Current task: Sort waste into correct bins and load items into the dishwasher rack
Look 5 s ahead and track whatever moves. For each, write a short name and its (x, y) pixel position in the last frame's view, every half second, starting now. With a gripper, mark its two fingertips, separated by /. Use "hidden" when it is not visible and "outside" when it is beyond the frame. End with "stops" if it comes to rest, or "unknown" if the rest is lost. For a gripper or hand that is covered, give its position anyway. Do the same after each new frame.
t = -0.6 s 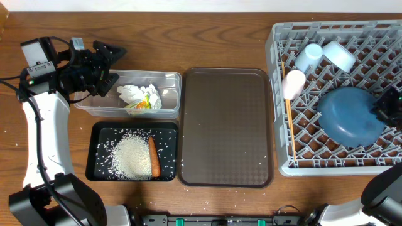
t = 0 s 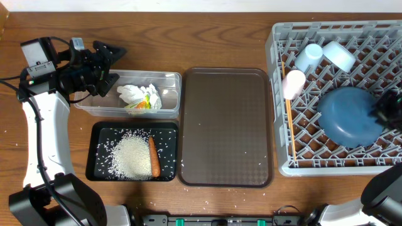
robot's right gripper: (370, 112)/(376, 117) (335, 61)/(352, 78) (338, 66)/(360, 83) (346, 72)/(373, 89) (346, 73)/(373, 89) (346, 73)/(373, 89) (329, 66)/(362, 76) (284, 80)/(320, 72) (296, 96)/(340, 78) (289, 124)/(328, 113) (285, 129)/(320, 122)

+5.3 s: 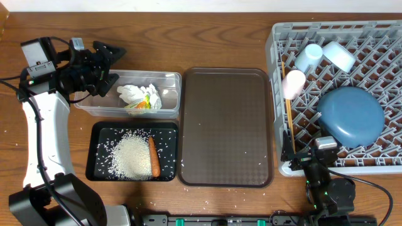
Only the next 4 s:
robot's left gripper: (118, 75)/(124, 50) (118, 75)/(124, 50) (118, 75)/(124, 50) (115, 76)/(122, 51) (122, 93)/(146, 78) (124, 134)/(146, 126) (131, 131)/(151, 125) (125, 131)/(148, 126) (125, 130)/(148, 126)

